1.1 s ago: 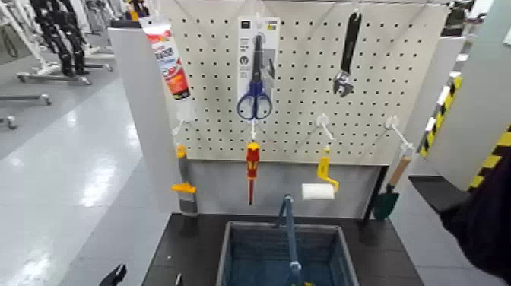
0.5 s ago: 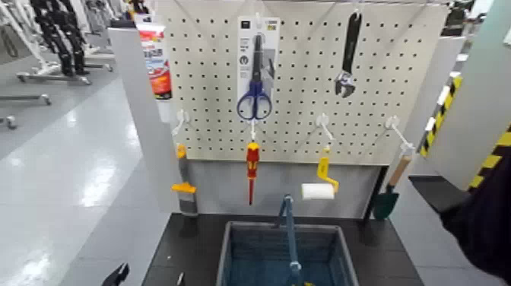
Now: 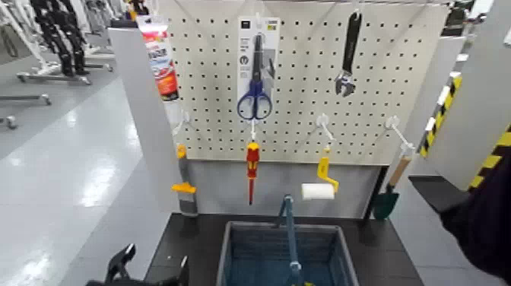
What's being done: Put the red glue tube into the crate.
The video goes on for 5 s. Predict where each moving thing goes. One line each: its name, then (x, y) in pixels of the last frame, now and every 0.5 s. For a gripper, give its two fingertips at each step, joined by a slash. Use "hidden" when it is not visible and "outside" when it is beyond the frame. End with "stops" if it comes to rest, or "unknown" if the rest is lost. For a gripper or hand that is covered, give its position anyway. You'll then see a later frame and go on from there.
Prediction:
red and white glue tube: (163, 67) (161, 67) (159, 67) (168, 67) (169, 67) (158, 66) (164, 67) (166, 66) (168, 57) (178, 43) (197, 42)
robot's left gripper: (135, 251)/(187, 263) (137, 199)/(185, 214) (129, 147)/(173, 161) (132, 113)/(170, 126) (146, 81)/(177, 94) (157, 67)/(183, 80) (169, 64)/(184, 72) (177, 64)/(179, 66) (175, 59)/(178, 61) (188, 30)/(191, 32) (207, 32)/(211, 33)

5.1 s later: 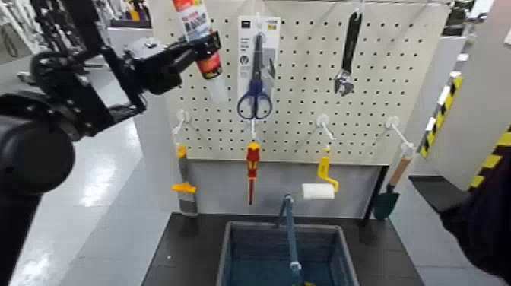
red and white glue tube: (201, 42) (239, 75) (262, 125) (266, 170) (263, 203) (263, 223) (260, 242) (255, 265) (252, 283) stops
robot's left gripper: (213, 36)/(216, 38) (256, 76)/(259, 77) (275, 124)/(278, 125) (276, 168)/(278, 169) (272, 201)/(274, 202) (271, 221)/(273, 222) (273, 227)/(275, 228) (265, 223)/(276, 230) (252, 219)/(272, 233) (245, 204)/(270, 226) (202, 194)/(240, 220)

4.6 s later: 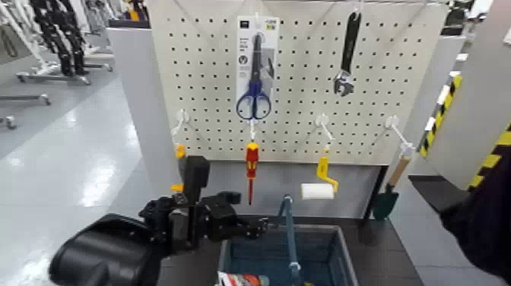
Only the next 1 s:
robot's left gripper: (239, 199)/(266, 224) (192, 199)/(233, 223) (141, 246)/(198, 259)

